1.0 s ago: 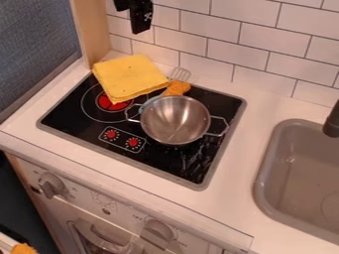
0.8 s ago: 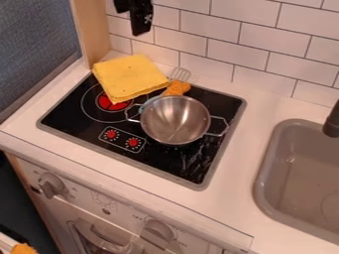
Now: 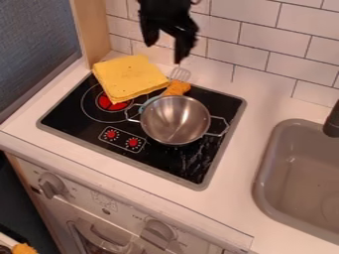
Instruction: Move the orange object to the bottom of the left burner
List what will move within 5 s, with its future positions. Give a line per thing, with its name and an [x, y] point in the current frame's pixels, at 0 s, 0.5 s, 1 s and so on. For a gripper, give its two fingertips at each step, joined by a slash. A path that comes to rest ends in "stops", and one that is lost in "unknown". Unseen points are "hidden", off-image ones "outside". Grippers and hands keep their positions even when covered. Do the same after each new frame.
orange toy chicken drumstick: [175, 91] [175, 91] [175, 91] [174, 91] [176, 91] [171, 88] [143, 75] [116, 61] [80, 77] [80, 114] [80, 118]
black robot gripper: [149, 46]/[179, 63] [158, 65]/[192, 78] [155, 73]/[190, 85] [157, 91]/[189, 97] [165, 95]/[187, 99] [161, 91]/[181, 96] [134, 74]/[154, 81] [107, 57]/[127, 66] [71, 70]/[92, 80] [70, 107]/[93, 116] [69, 111]/[94, 119]

